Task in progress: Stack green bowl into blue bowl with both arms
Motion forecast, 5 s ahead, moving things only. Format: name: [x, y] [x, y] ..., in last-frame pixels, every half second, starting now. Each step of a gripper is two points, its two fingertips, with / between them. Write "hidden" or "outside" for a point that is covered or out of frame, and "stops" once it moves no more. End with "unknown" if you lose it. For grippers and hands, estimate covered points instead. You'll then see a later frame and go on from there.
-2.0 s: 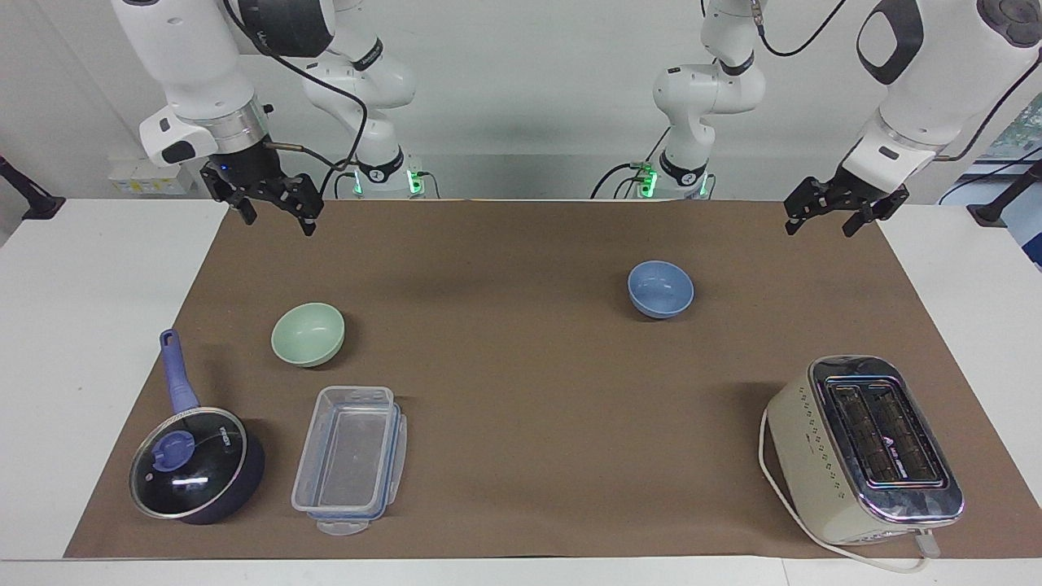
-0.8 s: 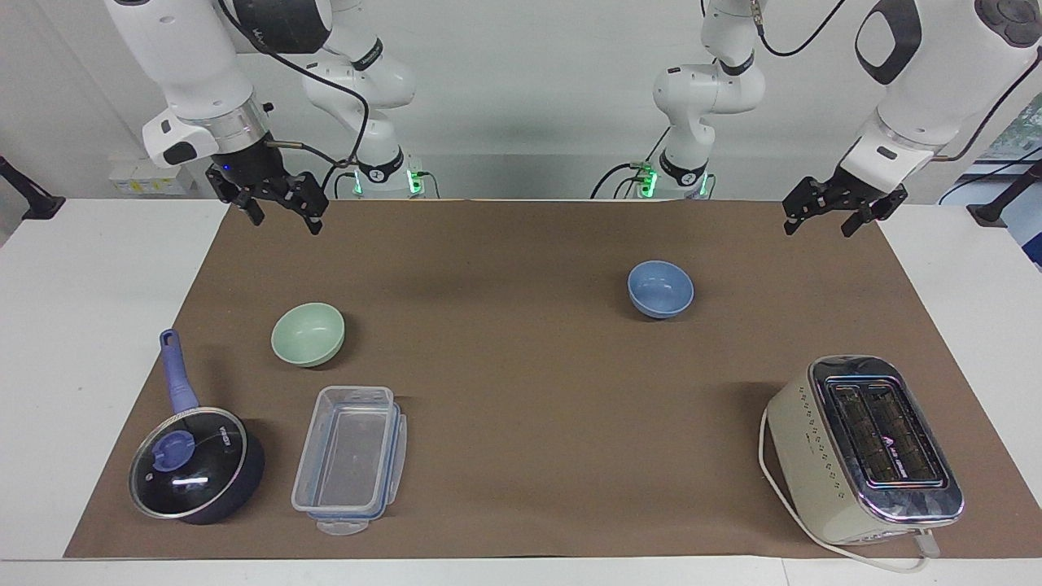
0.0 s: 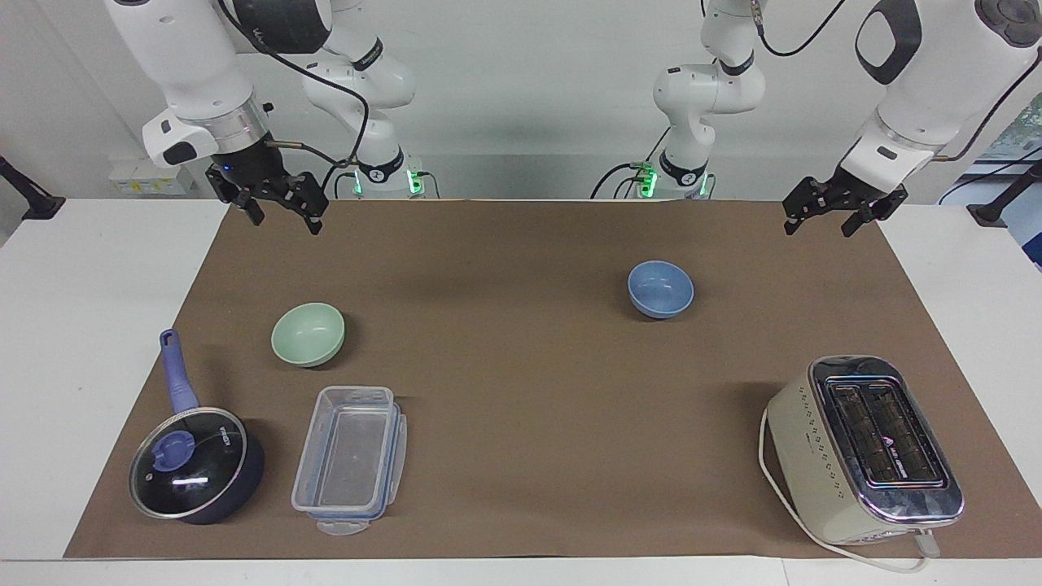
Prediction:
robot's left gripper: [792, 230]/[846, 230] [792, 230]/[845, 230] [785, 235]/[838, 236] [763, 253]/[814, 255] [741, 264]/[791, 267] [719, 273]/[768, 277] [704, 279]/[751, 284] [689, 285]/[733, 290] [668, 294]/[710, 300] stops

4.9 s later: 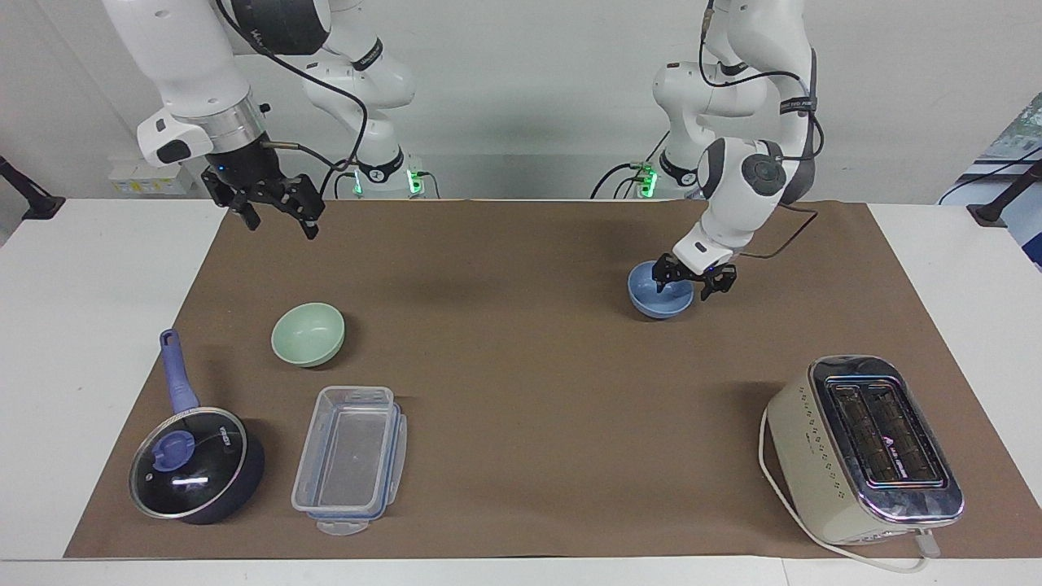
blue bowl: [659, 290] [659, 290] [657, 290] [657, 292] [673, 288] [663, 281] [625, 275] [563, 271] [538, 272] [542, 275] [545, 277]
robot's left gripper: [662, 291]/[703, 297] [661, 294]/[701, 300] [667, 298]/[692, 301] [682, 300]/[684, 301] [704, 295]/[706, 295] [696, 288]/[699, 288] [611, 280]/[613, 281] [561, 281]/[564, 282] [567, 288]/[591, 292] [632, 298]/[676, 302] [731, 293]/[780, 298]
robot's right gripper: [257, 225]/[311, 234] [257, 225]/[311, 234] [257, 225]/[311, 234] [257, 225]/[311, 234] [257, 225]/[311, 234] [257, 225]/[311, 234] [255, 230]/[309, 238] [255, 230]/[309, 239] [255, 230]/[309, 239] [255, 234]/[309, 241] [265, 272]/[317, 278]

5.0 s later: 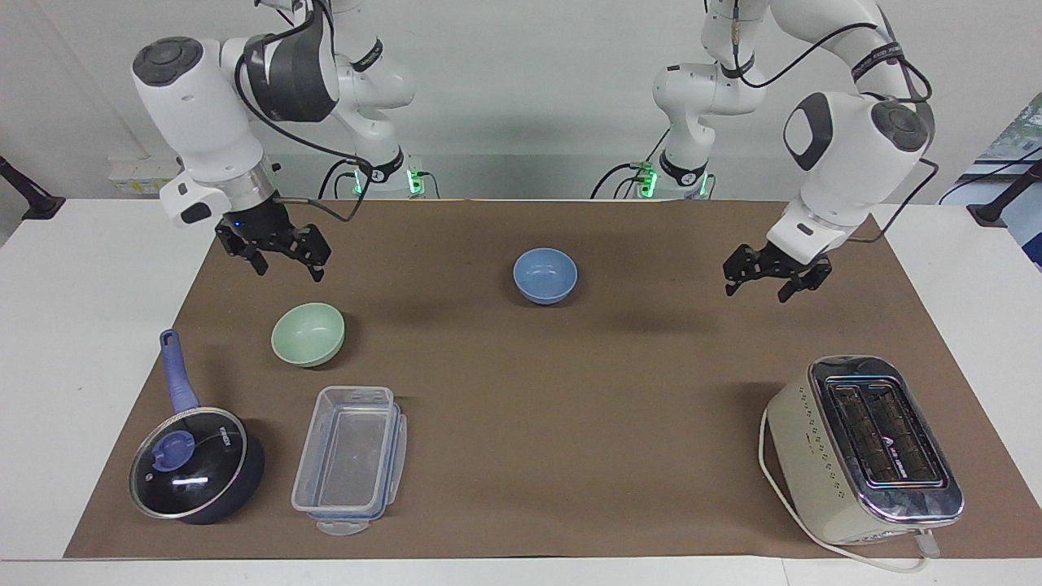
green bowl: [308, 334] [308, 334] [308, 334] [308, 334] [308, 334] [308, 334] [313, 333] [323, 322] [417, 291] [499, 270] [533, 262]
robot's left gripper: [734, 292]/[782, 297] [787, 274]/[840, 278] [802, 244]/[856, 244] stops
robot's right gripper: [264, 274]/[316, 280] [245, 314]/[293, 315] [247, 341]/[292, 342] [255, 345]/[295, 345] [263, 344]/[289, 343] [272, 340]/[283, 340] [278, 331]/[280, 331] [309, 305]/[311, 305] [380, 294]/[382, 294] [462, 273]/[463, 273] [499, 265]/[501, 265]

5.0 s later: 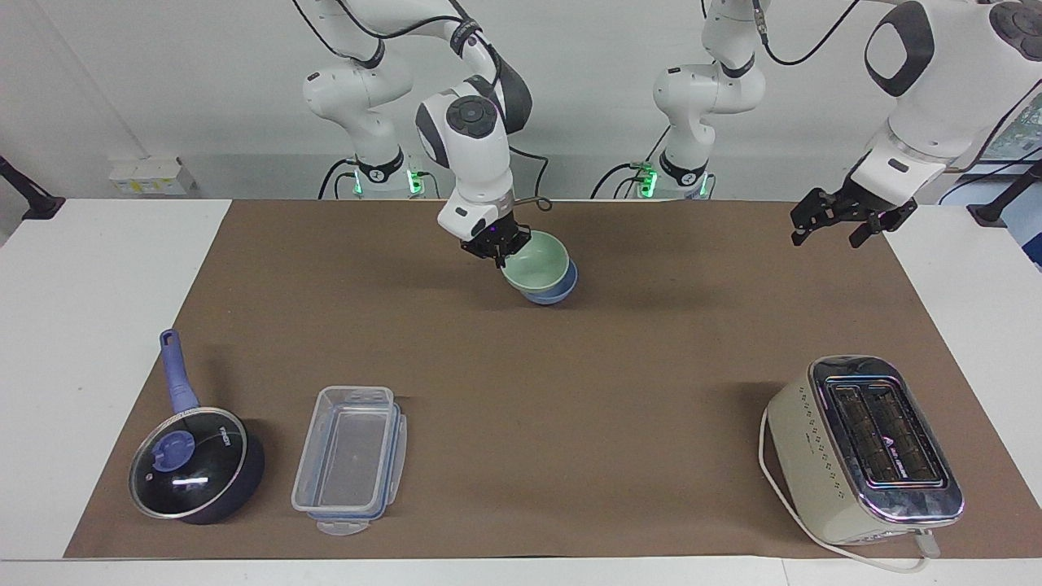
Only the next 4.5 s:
robot's right gripper: [499, 265]/[501, 265] [514, 267]/[516, 267] [514, 272]/[516, 272] [497, 267]/[532, 264] [428, 259]/[475, 259] [275, 239]/[328, 245] [232, 208]/[288, 216] [238, 204]/[295, 213] [247, 196]/[303, 204] [246, 198]/[302, 207]

